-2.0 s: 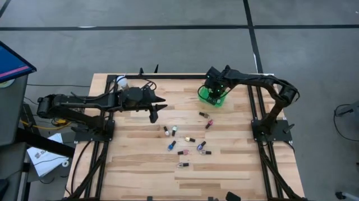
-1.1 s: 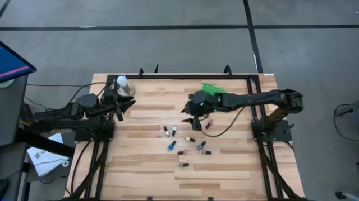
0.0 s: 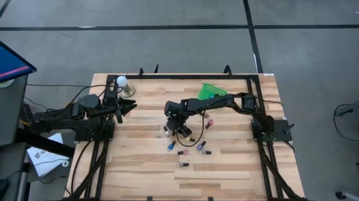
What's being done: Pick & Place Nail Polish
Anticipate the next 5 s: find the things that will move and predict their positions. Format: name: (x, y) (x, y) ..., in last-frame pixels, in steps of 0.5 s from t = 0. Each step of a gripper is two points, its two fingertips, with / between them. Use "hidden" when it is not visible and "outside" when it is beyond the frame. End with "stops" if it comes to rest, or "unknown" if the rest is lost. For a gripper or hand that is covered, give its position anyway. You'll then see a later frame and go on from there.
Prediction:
robot's left gripper: (136, 101)/(137, 104) (136, 101)/(137, 104) (136, 101)/(137, 104) (136, 101)/(137, 104) (136, 101)/(137, 104) (136, 101)/(137, 104) (136, 101)/(137, 104) (136, 101)/(137, 104) (136, 101)/(137, 104) (136, 101)/(137, 104) (128, 100)/(128, 104)
robot's right gripper: (175, 134)/(171, 128) (176, 132)/(173, 128) (176, 130)/(175, 127) (178, 117)/(176, 113) (199, 91)/(199, 87) (210, 94)/(211, 91) (210, 100)/(212, 96) (211, 102)/(213, 98) (203, 93)/(205, 88) (182, 102)/(187, 96) (167, 128)/(172, 122)

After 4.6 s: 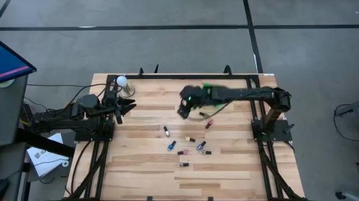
robot's left gripper: (135, 101)/(136, 104) (126, 100)/(126, 104) (136, 113)/(135, 117) (140, 119)/(140, 122) (142, 114)/(141, 118) (142, 114)/(142, 118) (141, 113)/(141, 117) (140, 111)/(139, 114) (139, 110)/(139, 114) (139, 111)/(139, 115) (141, 113)/(141, 117)
robot's right gripper: (178, 108)/(183, 102) (166, 131)/(170, 125) (163, 135)/(168, 129) (163, 132)/(170, 127) (166, 134)/(172, 129) (162, 138)/(168, 133) (158, 136)/(164, 132) (162, 131)/(169, 126) stops

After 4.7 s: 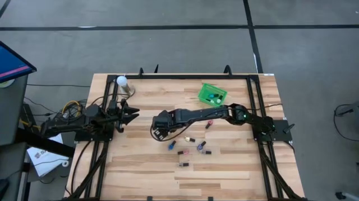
robot's left gripper: (139, 110)/(139, 114) (141, 115)/(141, 119) (141, 115)/(141, 119) (141, 115)/(141, 119) (141, 115)/(141, 119) (141, 115)/(141, 119) (141, 115)/(141, 119) (142, 115)/(141, 119) (139, 112)/(138, 115) (133, 105)/(130, 107) (141, 125)/(141, 125)
robot's right gripper: (164, 130)/(171, 125) (163, 130)/(170, 125) (163, 134)/(170, 128) (166, 138)/(172, 132) (169, 135)/(171, 134) (166, 131)/(167, 131) (156, 129)/(158, 127) (159, 130)/(161, 126) (165, 144)/(167, 140) (169, 143)/(171, 138) (175, 143)/(177, 138)

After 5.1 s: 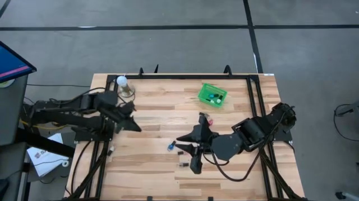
robot's left gripper: (141, 130)/(141, 130) (123, 131)/(123, 131) (120, 140)/(121, 140) (110, 150)/(114, 154) (107, 149)/(115, 156) (107, 150)/(115, 156) (109, 151)/(116, 157) (126, 153)/(134, 158) (134, 151)/(141, 157) (126, 142)/(133, 149) (126, 143)/(130, 150)
robot's right gripper: (176, 145)/(177, 140) (178, 148)/(180, 143) (180, 146)/(181, 141) (182, 146)/(183, 141) (182, 145)/(184, 140) (183, 145)/(185, 140) (185, 149)/(186, 144) stops

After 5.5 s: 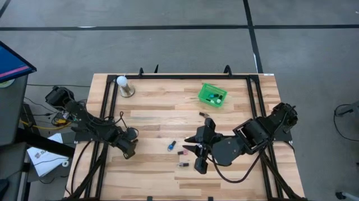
white nail polish bottle: hidden (147, 136) (145, 136) (145, 136) hidden (146, 130) (146, 130) (146, 130) (146, 129) (146, 123) (146, 117)
robot's left gripper: (129, 145)/(130, 147) (138, 145)/(138, 145) (142, 139)/(142, 143) (143, 131)/(146, 140) (146, 134)/(145, 144) (146, 130)/(149, 140) (143, 128)/(150, 133) (142, 129)/(147, 133) (144, 130)/(146, 132) (152, 128)/(153, 129) (151, 114)/(150, 117)
robot's right gripper: (183, 145)/(185, 141) (178, 137)/(180, 132) (176, 137)/(178, 133) (176, 138)/(178, 134) (177, 139)/(179, 135) (178, 137)/(180, 133) (179, 135)/(181, 131) (181, 134)/(183, 130) (182, 134)/(184, 130) (177, 125)/(180, 122) (160, 113)/(166, 104)

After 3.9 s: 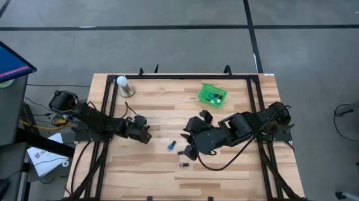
white nail polish bottle: (146, 130) (146, 124) (146, 118) (146, 112) (146, 113) (145, 113) (144, 113) (143, 113) (142, 113) hidden hidden
robot's left gripper: (143, 130)/(146, 132) (149, 129)/(151, 131) (152, 117)/(152, 120) (147, 111)/(146, 114) (147, 112)/(145, 116) (146, 111)/(144, 115) (146, 111)/(145, 115) (147, 111)/(145, 115) (148, 110)/(144, 118) (148, 114)/(146, 122) (126, 106)/(126, 107)
robot's right gripper: (182, 134)/(184, 130) (180, 127)/(182, 124) (163, 116)/(168, 108) (144, 116)/(149, 106) (142, 114)/(147, 104) (142, 113)/(146, 104) (142, 112)/(145, 105) (143, 111)/(144, 108) (143, 111)/(144, 109) (160, 102)/(161, 100) (183, 95)/(184, 93)

